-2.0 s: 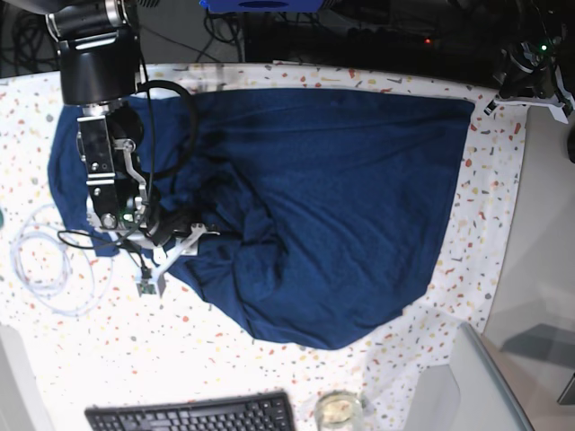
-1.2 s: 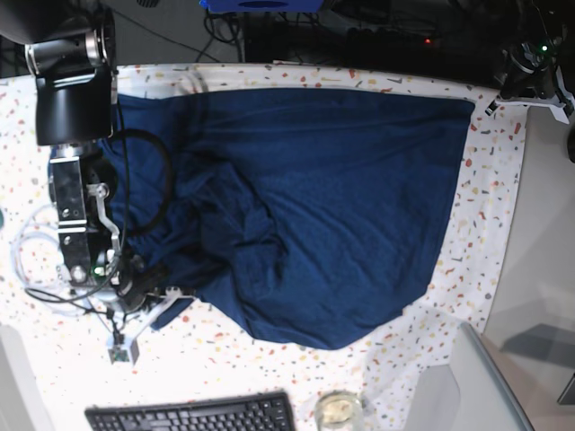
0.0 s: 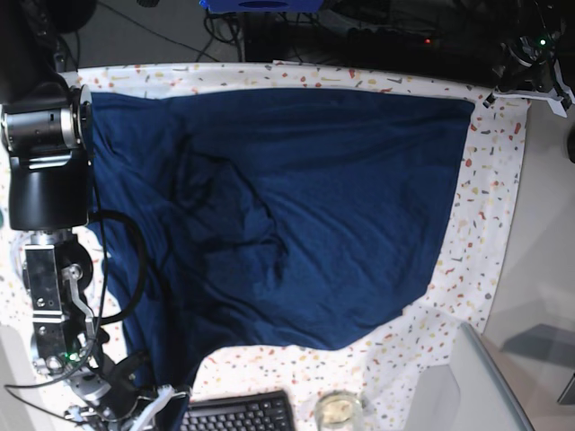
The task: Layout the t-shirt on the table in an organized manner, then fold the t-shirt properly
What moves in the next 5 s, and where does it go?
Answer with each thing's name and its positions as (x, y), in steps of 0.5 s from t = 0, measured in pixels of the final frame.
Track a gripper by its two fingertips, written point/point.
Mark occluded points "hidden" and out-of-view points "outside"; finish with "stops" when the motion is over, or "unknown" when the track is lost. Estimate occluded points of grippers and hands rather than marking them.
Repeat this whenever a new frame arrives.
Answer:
robot's left gripper: (520, 88)/(520, 88) (519, 89)/(519, 89) (520, 90)/(520, 90) (519, 88)/(518, 88) (517, 84)/(517, 84) (518, 84)/(517, 84) (519, 85)/(519, 85) (519, 86)/(519, 86) (518, 85)/(518, 85) (510, 86)/(510, 86) (496, 90)/(496, 90)
robot's right gripper: outside (235, 314)/(234, 314) (259, 249)/(233, 264) (180, 343)/(152, 339) (187, 316)/(158, 311) (179, 316)/(178, 316) (183, 346)/(183, 346) outside outside outside (268, 318)/(258, 323)

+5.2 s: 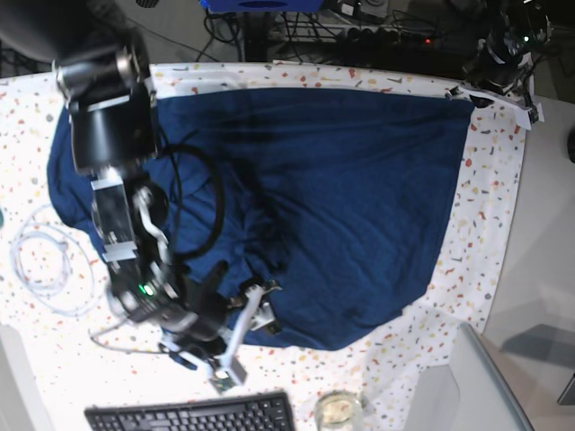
robot's left gripper: (484, 99)/(484, 99) (503, 110)/(501, 111) (491, 93)/(470, 109) (483, 100)/(463, 117) (483, 101)/(464, 118) (476, 111)/(476, 111) (488, 121)/(487, 121) (488, 121)/(487, 121) (488, 121)/(487, 121) (495, 122)/(494, 123) (488, 100)/(487, 100)
robot's right gripper: (273, 333)/(235, 350) (180, 233)/(141, 242) (141, 203)/(104, 210) (134, 202)/(97, 208) (108, 202)/(72, 205) (57, 154)/(34, 139) (76, 120)/(58, 104) (86, 117)/(67, 103) (95, 108)/(85, 103) (61, 119)/(60, 118) (61, 104)/(60, 103)

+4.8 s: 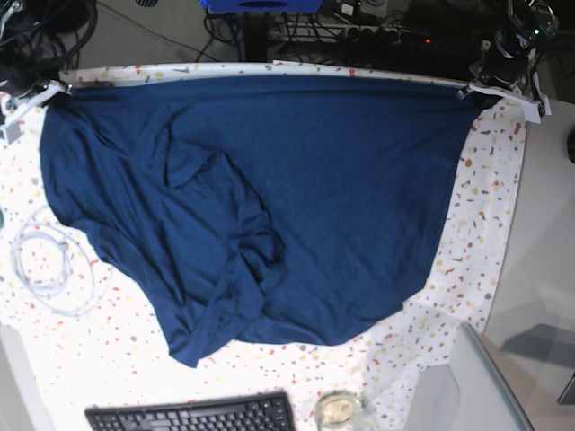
dark blue t-shirt: (263, 197) (262, 194) (261, 191) (260, 190) (259, 196) (258, 202) (258, 211) (261, 219) (261, 223) stops
robot's left gripper: (487, 103)/(486, 103) (488, 96)/(487, 97) (492, 90)/(491, 91) (494, 97)/(493, 97) (494, 97)/(493, 97) (488, 101)/(487, 101) (498, 140)/(497, 141) (487, 159)/(486, 160) (481, 189)/(480, 190) (474, 197)/(473, 198) (472, 203)/(471, 204)
robot's right gripper: (60, 105)/(59, 105) (56, 104)/(55, 104) (52, 99)/(51, 99) (53, 99)/(52, 98) (54, 97)/(53, 96) (55, 121)/(53, 120) (54, 157)/(53, 156) (64, 190)/(63, 189) (67, 197)/(66, 196) (75, 212)/(74, 211) (77, 213)/(74, 211)

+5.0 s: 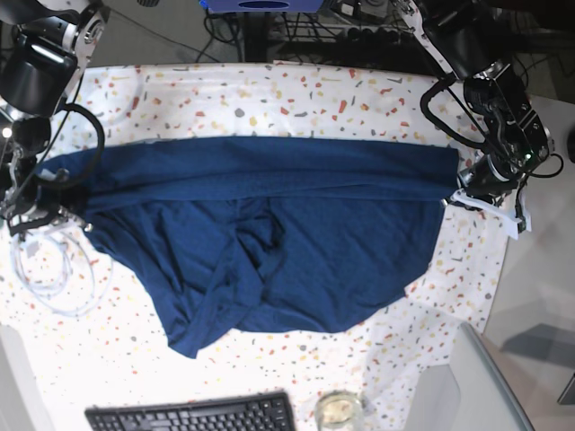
dark blue t-shirt: (260, 224) (259, 224) (259, 224) (259, 224) (259, 224) (258, 234) (257, 246) (252, 283) (240, 348) (226, 367) (241, 244)
robot's left gripper: (472, 203)/(471, 204) (487, 213)/(459, 233) (488, 135)/(464, 155) (464, 153)/(442, 173) (446, 161)/(445, 162) (449, 160)/(448, 161) (473, 182)/(472, 183) (478, 281)/(477, 281) outside (460, 386)/(458, 387) (471, 189)/(470, 189)
robot's right gripper: (77, 213)/(74, 211) (55, 233)/(29, 216) (48, 179)/(23, 166) (47, 156)/(29, 134) (56, 170)/(46, 144) (66, 177)/(61, 169) (36, 188)/(36, 187) (20, 287)/(20, 286) outside outside (35, 171)/(34, 170)

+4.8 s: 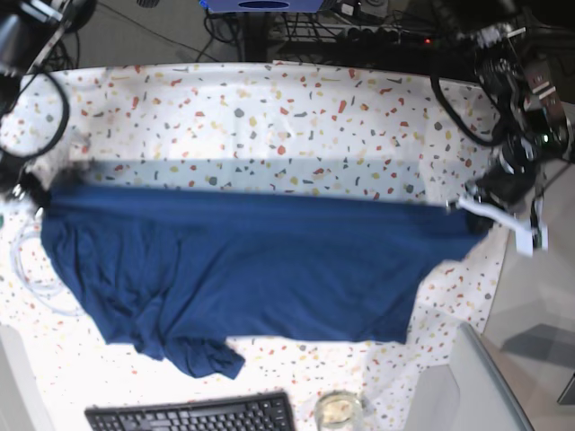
dark blue t-shirt: (246, 266) (234, 210) (232, 200) (231, 193) stops
robot's left gripper: (479, 230)/(478, 231) (471, 164)/(470, 164) (477, 156)/(476, 156) (475, 142)/(473, 142) (479, 129)/(467, 133) (560, 124)/(537, 141) (564, 106)/(564, 106) (562, 104)/(562, 104) (556, 97)/(556, 97) (555, 96)/(555, 97) (551, 93)/(551, 93)
robot's right gripper: (36, 213)/(35, 212) (53, 132)/(53, 131) (48, 110)/(47, 109) (52, 100)/(52, 99) (61, 102)/(49, 90) (24, 169)/(1, 150) (142, 278)/(112, 270) (156, 276)/(133, 273) (152, 272)/(152, 272) (142, 289)/(117, 281) (146, 286)/(123, 279)

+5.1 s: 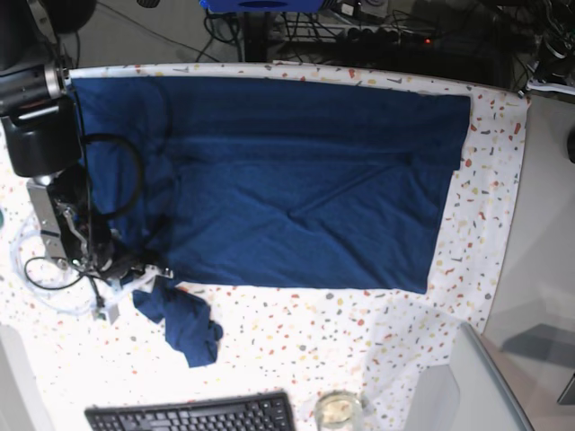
dark blue t-shirt: (234, 189) (234, 189) (237, 186) (240, 182) (243, 178) stops
robot's left gripper: (549, 91)/(549, 91) (550, 91)/(549, 91) (550, 90)/(550, 90) (551, 91)/(551, 91) (550, 91)/(550, 92) (492, 190)/(492, 190) (443, 191)/(443, 191) (461, 184)/(461, 184) (462, 196)/(462, 196) stops
robot's right gripper: (152, 284)/(129, 277) (153, 278)/(139, 274) (174, 255)/(172, 254) (193, 195)/(192, 195) (205, 183)/(184, 182) (181, 276)/(153, 271) (144, 259)/(144, 259) (96, 259)/(95, 259) (187, 263)/(156, 258) (205, 234)/(181, 232) (202, 267)/(199, 267)

